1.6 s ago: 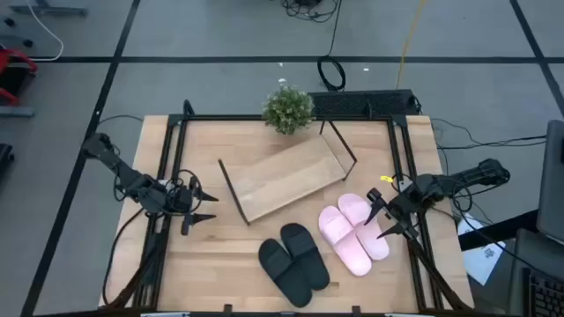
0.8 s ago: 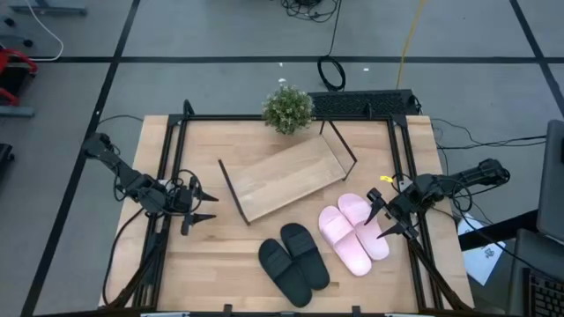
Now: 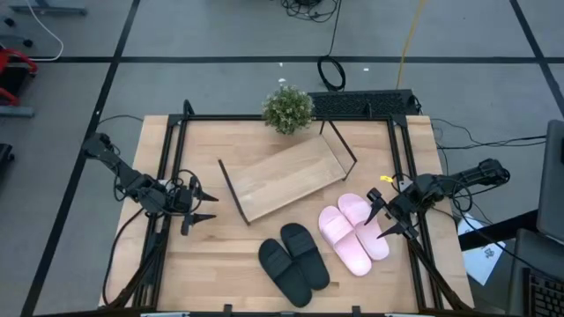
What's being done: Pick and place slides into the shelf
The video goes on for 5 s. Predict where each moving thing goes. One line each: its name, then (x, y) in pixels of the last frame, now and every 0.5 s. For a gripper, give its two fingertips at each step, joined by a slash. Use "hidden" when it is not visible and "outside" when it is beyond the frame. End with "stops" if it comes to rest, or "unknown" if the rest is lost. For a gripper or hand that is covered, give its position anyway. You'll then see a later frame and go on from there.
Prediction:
robot's left gripper: (219, 202)/(217, 217) (219, 201)/(217, 217) (219, 198)/(217, 211) (212, 191)/(205, 204) (233, 234)/(225, 255) (279, 280)/(280, 303) (292, 275)/(297, 294) (287, 279)/(292, 297) (287, 268)/(293, 285) (279, 261)/(286, 276) (281, 264)/(288, 279)
robot's right gripper: (375, 239)/(364, 227) (385, 234)/(372, 221) (383, 219)/(374, 205) (391, 214)/(383, 198) (398, 211)/(391, 194) (395, 213)/(387, 196) (391, 214)/(383, 198) (386, 216)/(378, 200) (380, 216)/(373, 200) (376, 215)/(370, 199) (375, 215)/(369, 199)

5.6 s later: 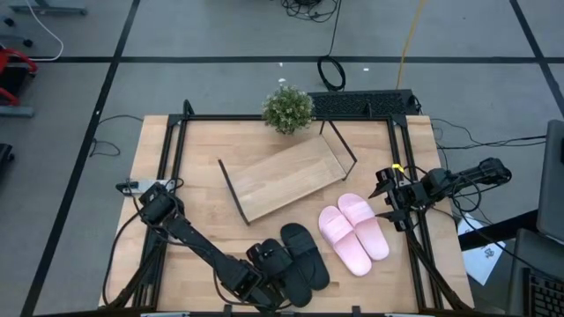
black slide sandal: (285, 272) (285, 272) (285, 272) (285, 276) (284, 277) (283, 267) (284, 243) (283, 211) (275, 203) (267, 199) (259, 194)
robot's left gripper: (278, 261)/(286, 275) (275, 260)/(284, 273) (271, 257)/(281, 268) (274, 261)/(278, 266) (283, 271)/(284, 273) (287, 265)/(288, 267) (282, 219)/(283, 221) (279, 191)/(280, 193) (266, 184)/(267, 185) (254, 181)/(256, 183) (251, 174)/(253, 175)

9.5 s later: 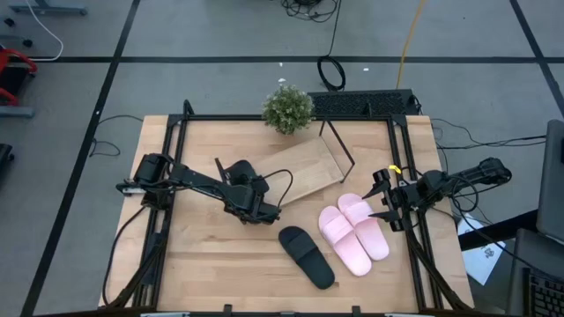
robot's left gripper: (244, 176)/(247, 182) (243, 175)/(248, 183) (243, 176)/(248, 184) (241, 175)/(247, 183) (244, 172)/(249, 180) (243, 173)/(249, 181) (253, 173)/(258, 181) (272, 173)/(277, 183) (261, 183)/(267, 195) (248, 211)/(253, 225) (242, 222)/(247, 236)
robot's right gripper: (368, 215)/(363, 200) (368, 215)/(363, 200) (368, 215)/(363, 200) (368, 215)/(363, 200) (368, 215)/(363, 200) (368, 215)/(363, 200) (368, 215)/(363, 200) (367, 217)/(361, 202) (370, 246)/(362, 231) (322, 271)/(317, 257) (306, 274)/(301, 261)

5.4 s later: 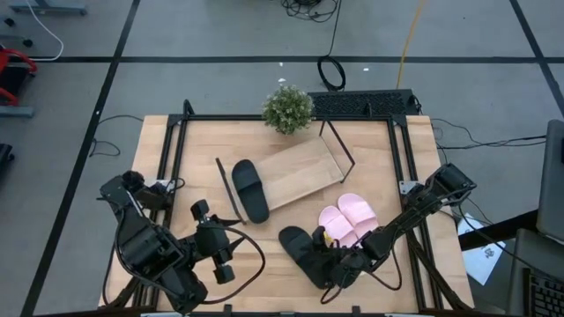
black slide sandal: (307, 257) (307, 257) (307, 257) (306, 257) (299, 242) (291, 220) (283, 191) (279, 183) stops
robot's right gripper: (305, 263)/(301, 250) (306, 256)/(303, 243) (309, 251)/(306, 238) (306, 249)/(304, 242) (302, 248)/(301, 248) (292, 209)/(292, 208) (286, 177)/(286, 177) (282, 169)/(282, 169) stops

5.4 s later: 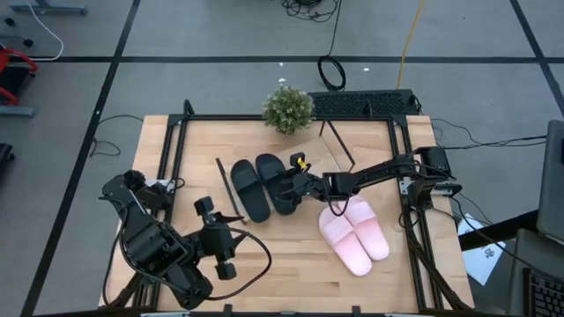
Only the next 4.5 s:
robot's right gripper: (278, 172)/(278, 172) (277, 170)/(277, 170) (276, 172)/(276, 172) (274, 172)/(274, 172) (274, 173)/(274, 173) (274, 173)/(274, 173) (273, 177)/(273, 173) (273, 178)/(273, 174) (274, 179)/(274, 169) (273, 186)/(273, 177)

